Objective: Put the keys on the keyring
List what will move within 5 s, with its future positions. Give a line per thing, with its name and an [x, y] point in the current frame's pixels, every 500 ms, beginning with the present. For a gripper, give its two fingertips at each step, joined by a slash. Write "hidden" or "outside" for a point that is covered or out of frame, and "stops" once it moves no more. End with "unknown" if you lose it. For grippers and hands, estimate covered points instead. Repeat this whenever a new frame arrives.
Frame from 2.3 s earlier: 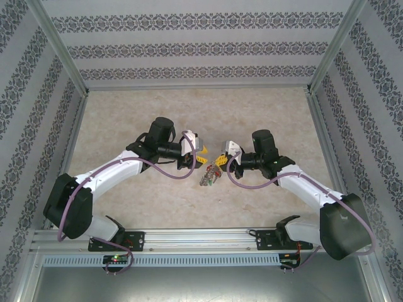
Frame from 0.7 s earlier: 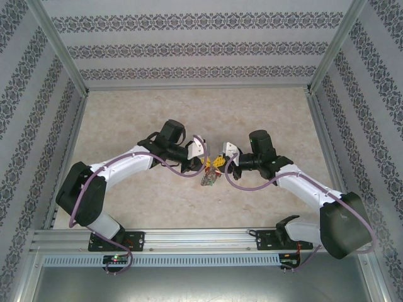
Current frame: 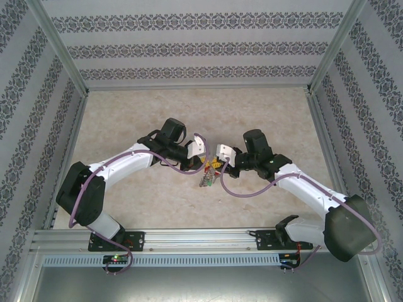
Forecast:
robot's left gripper: [209, 165]/[209, 165] [209, 166]/[209, 166] [209, 166]/[209, 166] [208, 167]/[208, 167] [208, 167]/[208, 167] [208, 167]/[208, 167] [206, 163]/[207, 170] [206, 151]/[210, 157] [209, 156]/[212, 158] [209, 159]/[211, 162] [210, 157]/[211, 158]
robot's right gripper: [212, 165]/[212, 163] [210, 165]/[211, 163] [210, 165]/[211, 163] [211, 166]/[212, 163] [212, 166]/[212, 163] [212, 166]/[212, 165] [213, 164]/[213, 164] [213, 162]/[213, 162] [213, 160]/[213, 160] [215, 158]/[215, 158] [215, 157]/[215, 156]

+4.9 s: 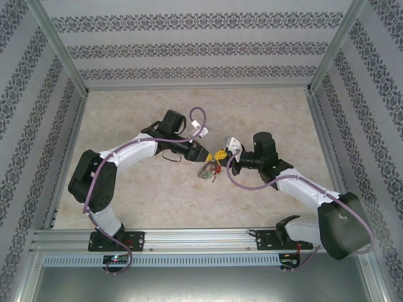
red-headed key: [217, 172] [218, 170] [220, 169] [219, 167] [216, 165] [213, 163] [210, 165] [208, 167] stops
robot's left gripper: [210, 157]/[211, 158] [211, 156]/[211, 156] [211, 155]/[211, 155] [211, 157]/[211, 157] [207, 159]/[209, 159] [200, 145]/[204, 147] [205, 150]/[206, 157] [209, 154]/[210, 160] [209, 157]/[209, 158] [209, 160]/[209, 160] [208, 162]/[208, 162]

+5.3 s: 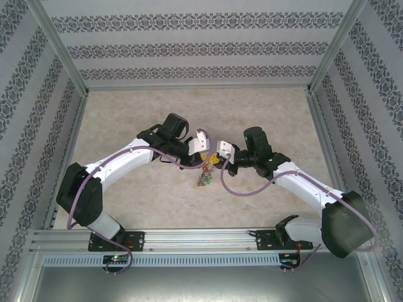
large metal keyring disc with tagged keys: [206, 172] [206, 168] [201, 165] [201, 166] [202, 167] [202, 168] [203, 170] [204, 172] [204, 171] [205, 169] [206, 168]
robot's left gripper: [208, 161]/[208, 164] [200, 156]/[201, 163] [204, 149]/[205, 156] [206, 150]/[206, 155] [206, 155]/[206, 155] [205, 158]/[205, 158] [205, 163]/[205, 163] [205, 164]/[205, 164] [206, 161]/[206, 165] [204, 156]/[205, 161] [204, 157]/[204, 162]

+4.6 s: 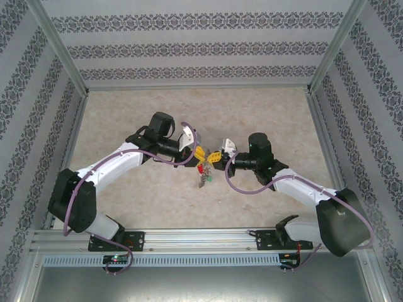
red-headed key: [201, 171] [201, 169] [201, 169] [202, 169] [202, 171] [202, 172] [203, 174] [204, 166] [206, 162] [205, 160] [202, 159]
robot's left gripper: [204, 155]/[204, 161] [204, 156]/[204, 162] [206, 157]/[205, 163] [206, 161]/[206, 162] [204, 164]/[204, 164] [204, 163]/[204, 164] [202, 161]/[202, 168] [204, 155]/[206, 163] [207, 156]/[207, 161] [204, 159]/[204, 160] [201, 158]/[202, 159]

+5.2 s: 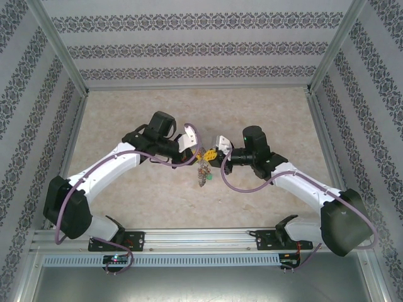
large metal keyring disc with tagged keys: [202, 167] [205, 167] [210, 162] [208, 167] [206, 174] [194, 168] [195, 173] [193, 178] stops
red-headed key: [201, 159] [203, 160] [205, 160] [205, 164] [206, 176] [193, 175] [190, 169] stops
robot's left gripper: [200, 158]/[201, 159] [202, 157]/[203, 161] [195, 144]/[199, 152] [182, 134]/[193, 138] [185, 138]/[197, 137] [166, 134]/[181, 132] [167, 137]/[181, 135] [163, 153]/[178, 151] [168, 171]/[180, 167] [174, 177]/[184, 172] [177, 176]/[186, 172]
robot's right gripper: [204, 158]/[204, 158] [205, 158]/[205, 158] [209, 155]/[209, 155] [209, 158]/[209, 158] [207, 166]/[207, 165] [198, 162]/[198, 162] [208, 172]/[208, 171] [215, 177]/[220, 172] [211, 165]/[217, 167] [204, 166]/[210, 168] [203, 169]/[206, 170]

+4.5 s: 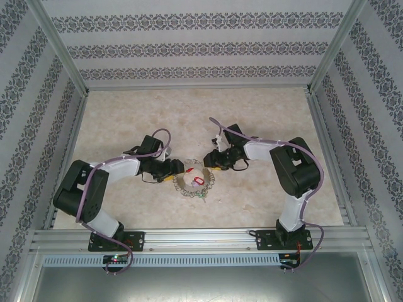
large metal keyring disc with tagged keys: [193, 178] [192, 178] [193, 172] [198, 155] [197, 146] [196, 140] [192, 137] [190, 136] [187, 133] [198, 136] [208, 146]
red-headed key: [188, 171] [190, 169] [189, 163] [187, 145] [190, 137] [188, 133] [190, 129] [194, 130] [187, 127] [193, 128] [200, 139]
robot's left gripper: [174, 177]/[184, 172] [177, 176]/[186, 172] [174, 172]/[185, 167] [179, 156]/[188, 151] [187, 143]/[190, 140] [186, 136]/[187, 136] [180, 132]/[181, 132] [182, 131]/[183, 133] [179, 128]/[181, 130] [193, 130]/[194, 131] [199, 144]/[200, 143]
robot's right gripper: [204, 166]/[210, 168] [203, 169]/[206, 170] [205, 165]/[206, 165] [212, 146]/[212, 146] [211, 139]/[211, 139] [211, 133]/[211, 134] [220, 128]/[224, 129] [224, 130]/[229, 129] [229, 130]/[235, 129] [240, 130]/[246, 130] [250, 130]/[257, 131]

